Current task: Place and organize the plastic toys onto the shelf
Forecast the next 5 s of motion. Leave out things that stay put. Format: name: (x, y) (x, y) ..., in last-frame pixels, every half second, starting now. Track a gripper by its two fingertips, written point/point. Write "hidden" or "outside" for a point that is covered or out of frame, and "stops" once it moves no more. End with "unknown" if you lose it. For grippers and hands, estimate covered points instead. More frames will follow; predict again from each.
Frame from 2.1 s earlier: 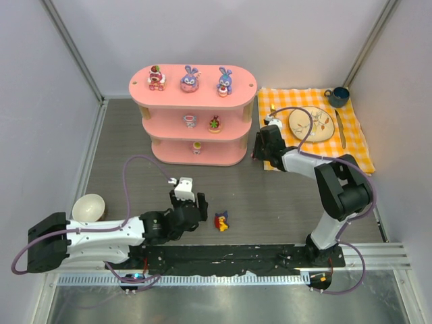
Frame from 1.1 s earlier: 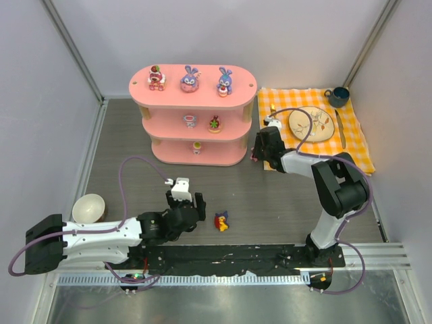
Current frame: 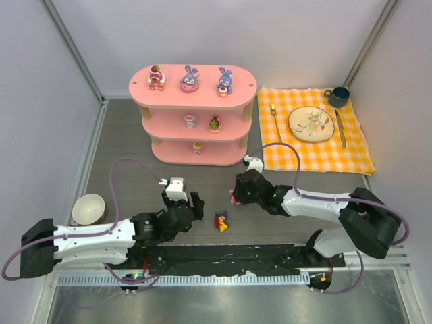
small pink toy figure: (236, 197) (236, 196) (227, 200) (220, 203) (216, 206) (210, 208) (203, 210) (199, 209) (197, 209) (196, 209) hidden
robot's left gripper: (185, 200)/(203, 201) (187, 201)/(206, 203) (192, 200)/(210, 202) (193, 199)/(211, 201) (193, 199)/(212, 201) (190, 200)/(209, 202) (182, 203)/(201, 202) (183, 205)/(202, 205) (187, 211)/(205, 212) (188, 213)/(206, 215) (192, 212)/(206, 213)
robot's right gripper: (234, 193)/(242, 193) (246, 189)/(252, 190) (236, 193)/(240, 193) (227, 200)/(231, 200) (230, 204)/(234, 204) (213, 207)/(217, 206) (206, 215)/(210, 214) (222, 196)/(229, 195) (237, 199)/(245, 198) stops

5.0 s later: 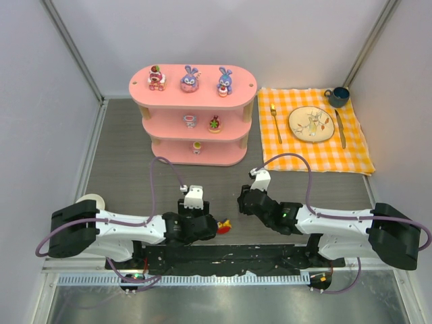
small pink toy figure: hidden hidden hidden hidden hidden (204, 198) (208, 176) hidden hidden hidden hidden
robot's left gripper: (192, 212)/(205, 213) (192, 212)/(205, 213) (193, 212)/(205, 214) (194, 213)/(204, 215) (195, 213)/(203, 214) (199, 203)/(207, 205) (205, 180)/(212, 181) (212, 164)/(219, 166) (212, 161)/(219, 163) (212, 158)/(220, 159) (212, 157)/(219, 158)
robot's right gripper: (239, 199)/(246, 198) (239, 199)/(246, 198) (239, 200)/(246, 199) (239, 200)/(246, 199) (239, 200)/(246, 199) (241, 200)/(249, 199) (247, 197)/(254, 196) (254, 195)/(262, 195) (256, 195)/(264, 195) stops

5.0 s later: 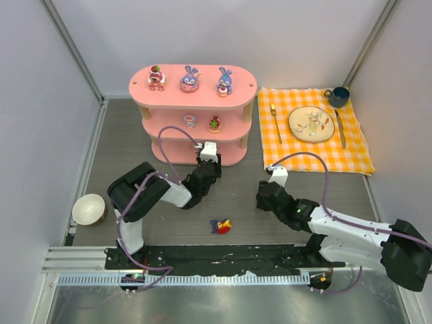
robot's left gripper: (212, 157)/(219, 158) (211, 156)/(220, 158) (208, 155)/(224, 157) (207, 153)/(226, 156) (192, 165)/(212, 167) (164, 181)/(182, 179) (159, 182)/(177, 181) stops
robot's right gripper: (258, 196)/(266, 196) (258, 196)/(266, 196) (258, 196)/(266, 196) (258, 196)/(266, 196) (249, 191)/(255, 191) (229, 181)/(229, 181) (220, 166)/(220, 166) (217, 159)/(217, 159) stops

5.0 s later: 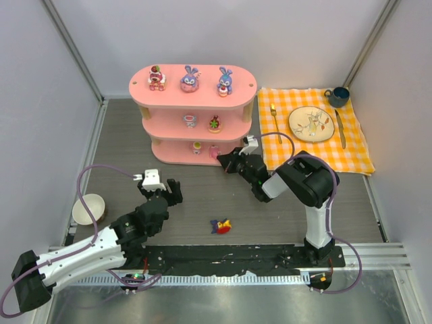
robot's right gripper: (218, 157)/(218, 157) (217, 157)/(217, 157) (217, 156)/(217, 156) (215, 156)/(215, 156) (215, 156)/(215, 156) (219, 154)/(219, 154) (223, 156)/(231, 155) (218, 160)/(232, 156) (216, 156)/(231, 151) (212, 152)/(227, 147) (208, 150)/(224, 145)

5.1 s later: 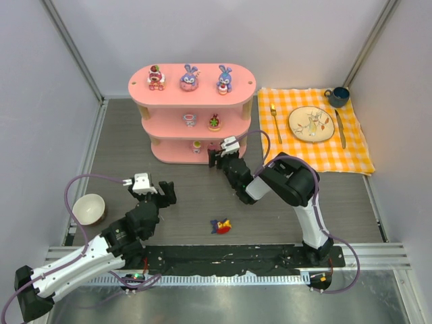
robot's left gripper: (153, 183)/(172, 182) (153, 184)/(172, 182) (153, 183)/(172, 181) (153, 184)/(172, 182) (153, 184)/(172, 182) (153, 183)/(172, 181) (153, 183)/(172, 181) (153, 183)/(172, 181) (150, 183)/(170, 180) (164, 185)/(185, 184) (196, 214)/(217, 221)
robot's right gripper: (208, 150)/(223, 145) (210, 148)/(222, 144) (209, 153)/(220, 149) (211, 152)/(221, 149) (213, 153)/(221, 150) (213, 152)/(221, 150) (211, 152)/(224, 149) (210, 155)/(227, 151) (219, 165)/(239, 159) (242, 175)/(260, 174) (242, 200)/(257, 198)

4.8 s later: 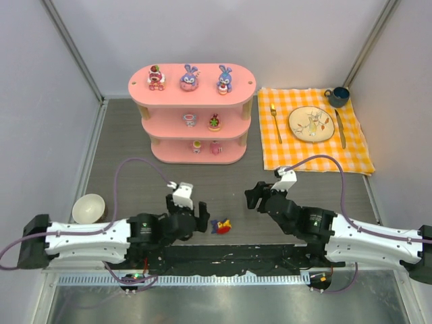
robot's left gripper: (188, 207)/(209, 213) (199, 219)/(219, 223) (195, 220)/(215, 222) (189, 218)/(209, 220) (186, 219)/(205, 219) (188, 225)/(208, 223) (194, 223)/(214, 221) (206, 216)/(228, 218) (209, 223)/(231, 226) (210, 226)/(231, 229) (209, 229)/(229, 232)
robot's right gripper: (246, 192)/(262, 191) (236, 216)/(249, 213) (225, 215)/(236, 211) (226, 213)/(236, 209) (231, 221)/(239, 217) (226, 233)/(233, 228) (240, 210)/(247, 209) (251, 208)/(259, 207) (255, 209)/(263, 208) stops

